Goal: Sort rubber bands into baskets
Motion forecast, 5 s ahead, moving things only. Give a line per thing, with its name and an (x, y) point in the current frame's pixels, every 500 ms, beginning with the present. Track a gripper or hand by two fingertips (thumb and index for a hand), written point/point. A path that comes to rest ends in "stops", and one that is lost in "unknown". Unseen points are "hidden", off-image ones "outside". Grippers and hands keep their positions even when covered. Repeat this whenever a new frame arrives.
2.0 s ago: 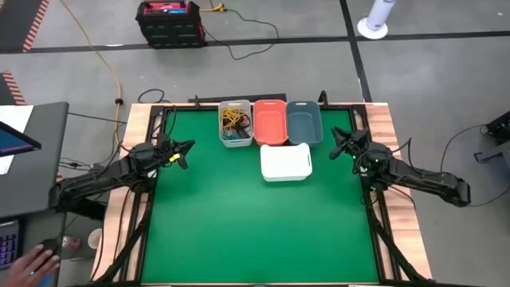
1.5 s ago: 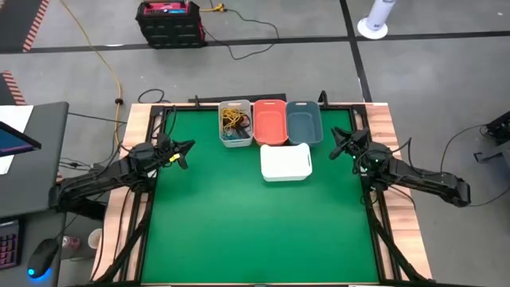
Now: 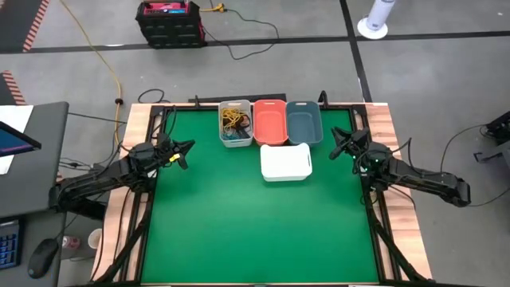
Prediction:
robot's left gripper: (195, 142)/(195, 142) (195, 142)/(195, 142) (195, 142)/(195, 142) (195, 142)/(195, 142) (195, 142)/(195, 142) (191, 131)/(191, 131) (191, 132)/(191, 132) (203, 121)/(203, 121) (234, 111)/(234, 111) (239, 107)/(242, 109) (236, 109)/(240, 116)
robot's right gripper: (332, 130)/(335, 128) (332, 130)/(335, 128) (332, 130)/(335, 128) (332, 130)/(335, 128) (332, 129)/(335, 127) (333, 127)/(335, 127) (332, 126)/(332, 127) (325, 132)/(325, 132) (319, 128)/(321, 128) stops

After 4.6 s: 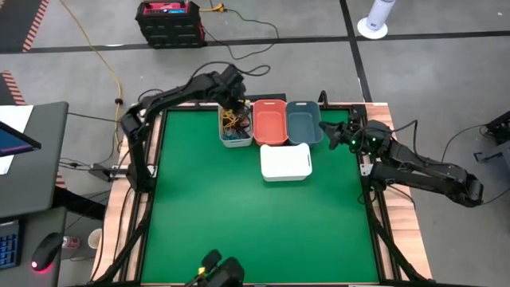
yellow rubber bands: (232, 117) (232, 117) (232, 117) (232, 117) hidden hidden hidden (239, 115) (253, 120) (263, 124) (266, 128)
yellow rubber band: (234, 118) hidden hidden hidden hidden hidden hidden (238, 121) (245, 121) stops
hand on the left: outside (204, 285)/(208, 272) (206, 281)/(214, 258) (206, 280)/(215, 255) (206, 282)/(213, 259) (207, 284)/(212, 264) outside outside outside outside outside
robot's left gripper: (239, 108)/(243, 112) (236, 109)/(239, 117) (237, 108)/(235, 116) (233, 111)/(232, 119) (233, 117)/(231, 124) (231, 118)/(231, 120) (233, 117)/(233, 117) (261, 111)/(261, 111) (277, 114)/(277, 114) (272, 123)/(273, 128) (264, 115)/(267, 123)

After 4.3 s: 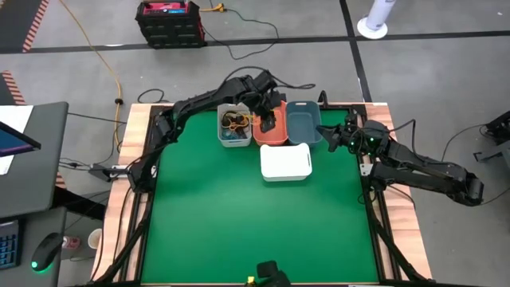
yellow rubber bands: (261, 123) (265, 126) (269, 130) stops
robot's left gripper: (274, 120)/(274, 121) (268, 118)/(271, 126) (257, 112)/(260, 119) (249, 112)/(250, 118) (238, 120)/(239, 123) (231, 98)/(232, 100) (243, 105)/(244, 107) (238, 120)/(239, 122) (240, 115)/(243, 121) (244, 113)/(247, 120) (245, 107)/(248, 115)

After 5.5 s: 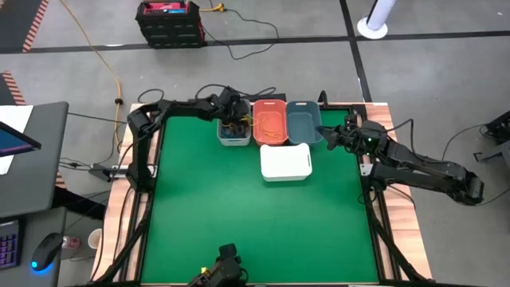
yellow rubber band: (248, 121) (241, 124) (241, 116) (247, 106) (252, 102) (252, 104) (252, 104) (252, 104) (252, 104) (252, 104) (256, 107)
robot's left gripper: (246, 115)/(248, 122) (246, 120)/(246, 120) (245, 112)/(245, 112) (246, 98)/(246, 98) (247, 95)/(247, 95) (249, 100)/(249, 100) (250, 100)/(250, 100) (251, 100)/(251, 100) (251, 99)/(251, 99) (252, 98)/(252, 98) (245, 101)/(247, 103)
robot's right gripper: (316, 127)/(318, 127) (316, 127)/(318, 127) (316, 127)/(318, 127) (315, 130)/(316, 129) (313, 133)/(315, 132) (310, 130)/(311, 129) (289, 125)/(294, 119) (268, 110)/(274, 101) (254, 110)/(259, 100) (253, 108)/(256, 103) (255, 109)/(255, 109)

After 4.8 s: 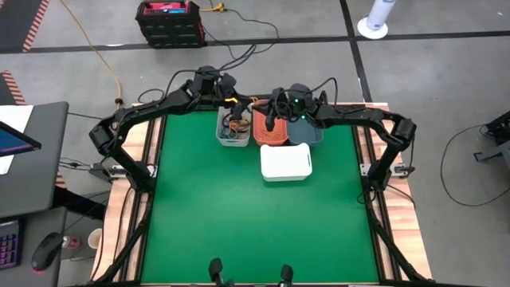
yellow rubber band: (253, 104) (259, 112) (264, 120) (268, 126) (269, 125) (269, 125) (269, 125) (269, 125) (269, 125) (269, 125) hidden
black rubber band: (242, 126) (242, 126) (242, 126) (242, 126) (242, 126) (242, 127) (241, 127) (243, 122) (250, 120) (254, 126) (254, 129)
robot's left gripper: (252, 99)/(252, 99) (234, 103)/(240, 108) (238, 108)/(243, 113) (235, 117)/(240, 122) (233, 130)/(239, 134) (237, 131)/(241, 134) (239, 129)/(239, 129) (248, 114)/(248, 114) (258, 95)/(258, 95) (262, 93)/(262, 93) (243, 118)/(244, 120)
robot's right gripper: (254, 107)/(254, 107) (257, 111)/(257, 111) (268, 111)/(268, 110) (272, 125)/(278, 118) (276, 118)/(282, 111) (279, 108)/(286, 99) (284, 107)/(291, 98) (283, 110)/(290, 100) (265, 109)/(271, 96) (260, 107)/(267, 93) (256, 127)/(261, 114)

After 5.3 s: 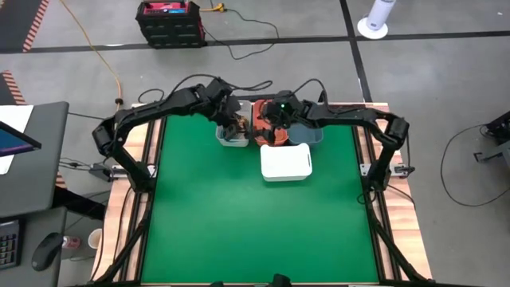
black rubber band: (254, 131) (255, 132) (257, 132) (257, 132) (257, 132) (257, 128) (259, 114) (283, 107) (296, 112) (302, 125) (301, 132)
robot's left gripper: (240, 124)/(241, 128) (246, 130)/(248, 135) (253, 132)/(255, 138) (249, 132)/(250, 139) (249, 135)/(249, 136) (255, 126)/(255, 126) (270, 95)/(270, 95) (286, 87)/(286, 87) (309, 87)/(309, 87) (307, 107)/(309, 112) (306, 110)/(308, 116)
robot's right gripper: (253, 133)/(257, 120) (259, 128)/(265, 116) (276, 117)/(284, 104) (279, 115)/(287, 103) (278, 114)/(287, 102) (279, 114)/(288, 103) (294, 110)/(303, 98) (309, 97)/(321, 87) (314, 93)/(327, 84) stops

